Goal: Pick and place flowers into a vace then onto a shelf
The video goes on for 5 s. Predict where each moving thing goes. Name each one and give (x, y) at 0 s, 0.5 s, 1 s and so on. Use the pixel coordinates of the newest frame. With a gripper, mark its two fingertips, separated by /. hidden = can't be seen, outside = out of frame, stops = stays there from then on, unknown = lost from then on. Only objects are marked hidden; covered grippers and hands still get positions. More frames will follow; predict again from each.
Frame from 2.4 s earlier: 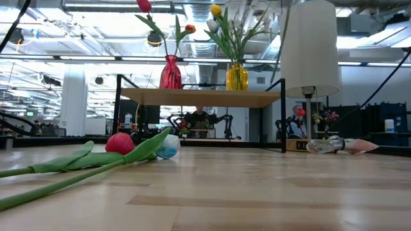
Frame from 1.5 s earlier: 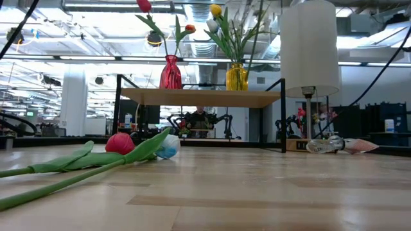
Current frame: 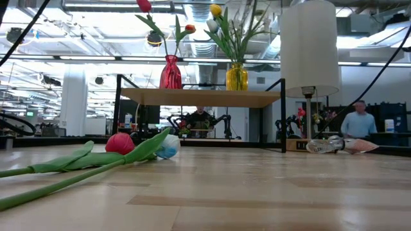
dark purple tulip: (250, 26) (254, 26) hidden hidden (167, 10) hidden hidden hidden hidden hidden hidden
robot's left gripper: outside outside outside outside outside (153, 7)/(153, 7) (200, 3)/(200, 3) outside outside outside outside

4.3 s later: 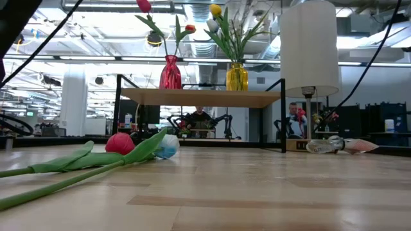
dark purple tulip: hidden hidden hidden hidden hidden (175, 22) (175, 36) (171, 40) (171, 40) (174, 41) (177, 44)
robot's left gripper: outside outside outside outside outside (174, 2)/(174, 2) (177, 19)/(177, 19) (173, 22)/(173, 22) (163, 21)/(172, 22) (164, 15)/(175, 16) (168, 1)/(180, 0)

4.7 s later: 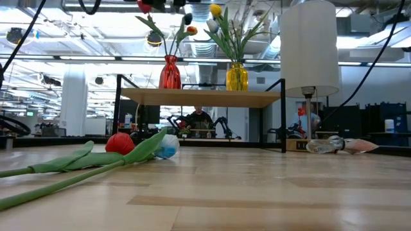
robot's left gripper: (166, 10)/(178, 11) outside outside outside outside (23, 65)/(23, 65) (47, 98)/(47, 98) (59, 112)/(61, 111) (31, 147)/(52, 144) (27, 168)/(54, 169) (28, 177)/(39, 179)

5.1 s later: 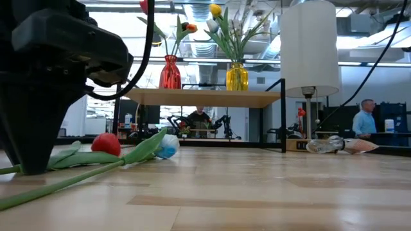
red tulip with long leaves: (63, 157) hidden hidden hidden hidden hidden hidden hidden hidden hidden (170, 15)
blue and white tulip: (113, 164) (120, 167) (128, 170) (133, 173) stops
robot's left gripper: (23, 179)/(29, 180) (26, 155)/(26, 155) (103, 30)/(103, 30) outside outside outside outside outside outside outside outside

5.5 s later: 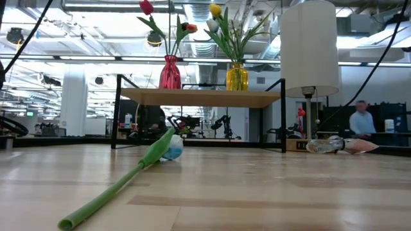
red tulip with long leaves: (170, 17) (169, 18) (174, 19) (171, 21) (172, 21) (174, 24) (180, 30) (183, 32) stops
robot's left gripper: outside outside (175, 9)/(175, 9) (171, 16)/(171, 16) (166, 17)/(170, 18) (164, 9)/(175, 11) outside outside outside outside (145, 15)/(145, 15)

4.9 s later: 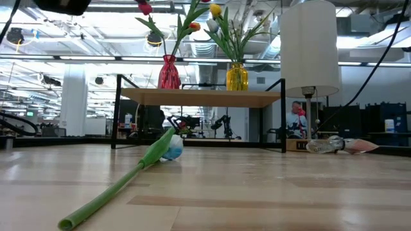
blue and white tulip: (132, 173) (132, 173) (132, 173) (132, 173) (132, 173) (132, 173) (134, 166) (168, 123) hidden hidden hidden
robot's left gripper: (147, 6)/(147, 5) (141, 85)/(141, 85) (137, 138)/(137, 138) (144, 135)/(158, 129) (145, 140)/(171, 130) (138, 168)/(166, 161) (138, 169)/(144, 168) (195, 122)/(195, 121) outside outside outside

